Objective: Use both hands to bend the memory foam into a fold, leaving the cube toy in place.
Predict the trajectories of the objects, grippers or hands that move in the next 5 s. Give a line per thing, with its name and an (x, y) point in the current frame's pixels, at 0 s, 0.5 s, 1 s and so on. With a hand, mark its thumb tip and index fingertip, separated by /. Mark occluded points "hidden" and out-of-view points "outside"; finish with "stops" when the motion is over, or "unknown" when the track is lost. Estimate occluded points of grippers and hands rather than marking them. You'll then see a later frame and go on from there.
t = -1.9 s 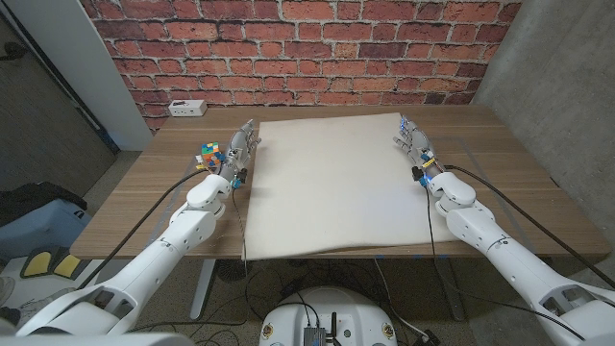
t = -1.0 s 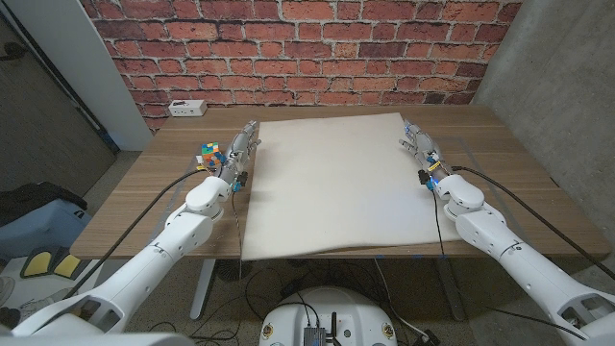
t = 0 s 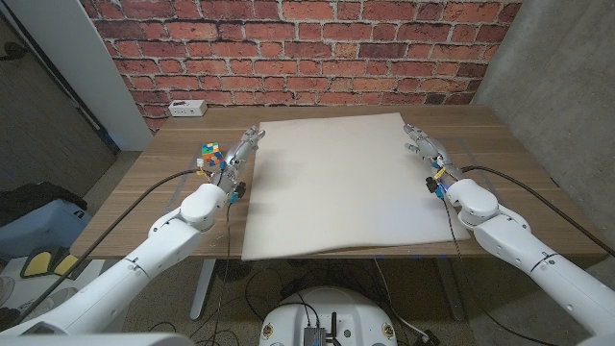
left robot hand: (264, 132)/(256, 127) (266, 137)/(254, 130) (270, 143)/(255, 132) (275, 149)/(259, 133) (280, 155)/(263, 134) (284, 162)/(268, 138) (288, 170)/(273, 143) (291, 177)/(277, 148) (293, 185)/(281, 155) (295, 191)/(283, 161) (299, 200)/(286, 168)
right robot hand: (406, 145)/(405, 126) (403, 138)/(407, 129) (402, 138)/(410, 132) (402, 145)/(412, 136) (402, 152)/(414, 140) (402, 159)/(415, 145) (402, 166)/(416, 150) (401, 173)/(415, 155) (400, 182)/(414, 162) (401, 187)/(414, 167) (402, 195)/(415, 174)

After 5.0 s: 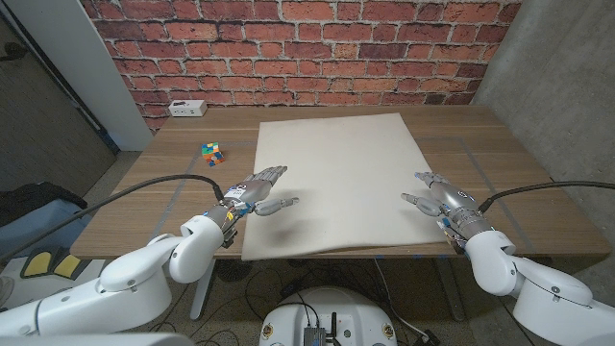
left robot hand: (299, 200)/(286, 168) (301, 208)/(289, 175) (301, 210)/(289, 179) (300, 214)/(288, 182) (299, 222)/(286, 189) (299, 228)/(286, 195) (299, 229)/(286, 196) (300, 230)/(286, 198) stops
right robot hand: (402, 195)/(415, 174) (406, 202)/(419, 181) (409, 209)/(423, 186) (412, 214)/(425, 192) (414, 223)/(426, 200) (416, 232)/(427, 209) (421, 239)/(428, 212) (426, 246)/(429, 216) (426, 246)/(424, 216) (425, 244)/(418, 215) (421, 241)/(413, 217)

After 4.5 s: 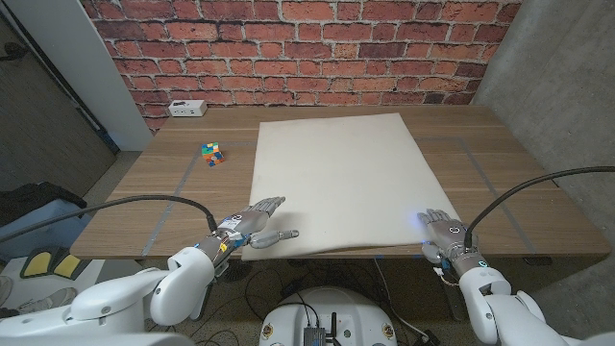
white memory foam sheet: (340, 185) (342, 184) (344, 183) (345, 182) (344, 179) (344, 176) (343, 172) (342, 167) stops
left robot hand: (298, 234)/(284, 199) (297, 234)/(283, 200) (297, 234)/(282, 200) (296, 235)/(282, 200) (293, 238)/(283, 197) (291, 241)/(283, 194) (283, 234)/(284, 193) (275, 225)/(285, 192) (270, 215)/(283, 192) (271, 204)/(278, 192) (269, 199)/(277, 189)
right robot hand: (425, 244)/(418, 215) (421, 241)/(413, 217) (417, 239)/(408, 218) (414, 235)/(405, 218) (415, 228)/(408, 212) (417, 221)/(411, 206) (417, 213)/(411, 200) (416, 206)/(411, 194) (416, 202)/(411, 192) (416, 205)/(410, 195) (416, 208)/(409, 196)

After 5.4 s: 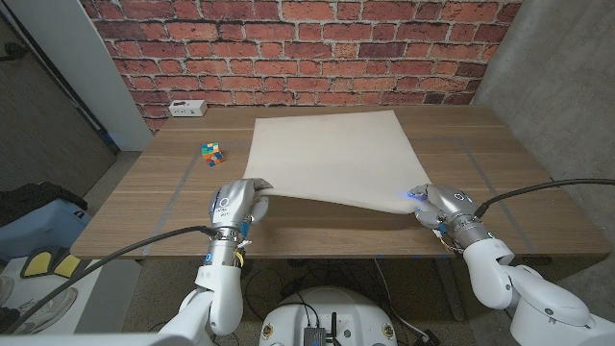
white memory foam sheet: (334, 161) (332, 157) (332, 157) (333, 161) (336, 171) (339, 176) (342, 181) (344, 185) stops
left robot hand: (265, 197)/(273, 186) (262, 193)/(269, 183) (262, 193)/(268, 183) (263, 196)/(269, 187) (264, 205)/(272, 197) (262, 215)/(269, 207) (260, 226)/(266, 217) (257, 235)/(263, 225) (251, 235)/(257, 224) (245, 235)/(250, 224) (242, 219)/(244, 207)
right robot hand: (417, 211)/(408, 194) (419, 219)/(412, 187) (421, 215)/(413, 190) (422, 212)/(413, 194) (420, 212)/(412, 200) (431, 221)/(424, 208) (443, 229)/(436, 216) (454, 236)/(446, 222) (463, 238)/(455, 224) (473, 241)/(463, 226) (479, 227)/(467, 212)

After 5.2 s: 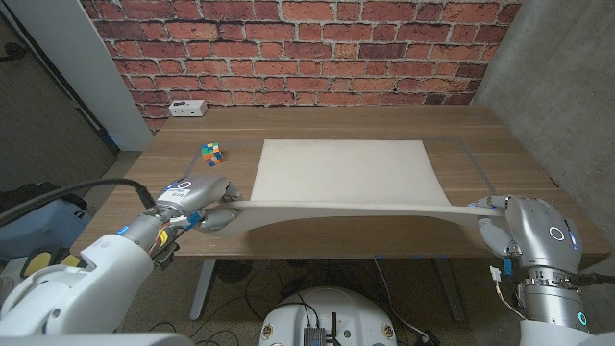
white memory foam sheet: (348, 186) (349, 177) (350, 173) (351, 169) (352, 164) (352, 157) (351, 150) (351, 143) (351, 137) (352, 133) (352, 131)
left robot hand: (241, 211)/(242, 199) (247, 190)/(247, 177) (251, 178)/(251, 163) (254, 164)/(253, 149) (258, 154)/(258, 137) (260, 142)/(259, 126) (260, 130)/(258, 114) (260, 119)/(258, 103) (264, 112)/(261, 96) (269, 106)/(265, 90) (272, 103)/(269, 87)
right robot hand: (481, 220)/(469, 206) (478, 197)/(469, 185) (478, 184)/(473, 170) (477, 172)/(475, 159) (474, 161)/(474, 147) (473, 149)/(475, 134) (471, 137)/(474, 121) (467, 127)/(471, 111) (461, 117)/(466, 101) (457, 108)/(462, 93) (452, 101)/(459, 87)

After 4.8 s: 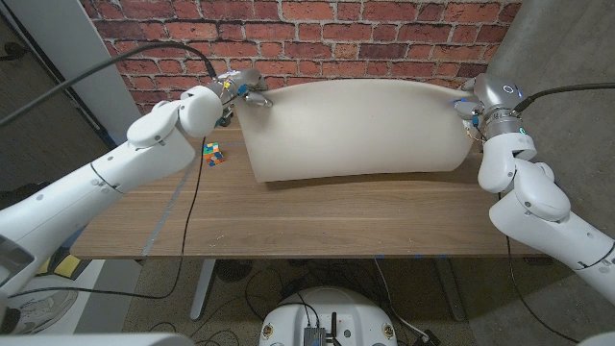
left robot hand: (271, 104)/(268, 88) (273, 101)/(270, 86) (275, 100)/(272, 86) (278, 100)/(274, 86) (283, 99)/(280, 88) (288, 99)/(286, 90) (295, 101)/(293, 93) (298, 102)/(294, 93) (300, 101)/(294, 93) (304, 100)/(294, 92) (308, 99)/(293, 91)
right robot hand: (455, 104)/(460, 89) (449, 98)/(456, 84) (442, 98)/(449, 83) (434, 97)/(442, 83) (429, 98)/(437, 84) (424, 99)/(432, 85) (416, 95)/(430, 70) (408, 94)/(429, 54) (398, 95)/(418, 55) (386, 104)/(401, 74) (374, 113)/(385, 93)

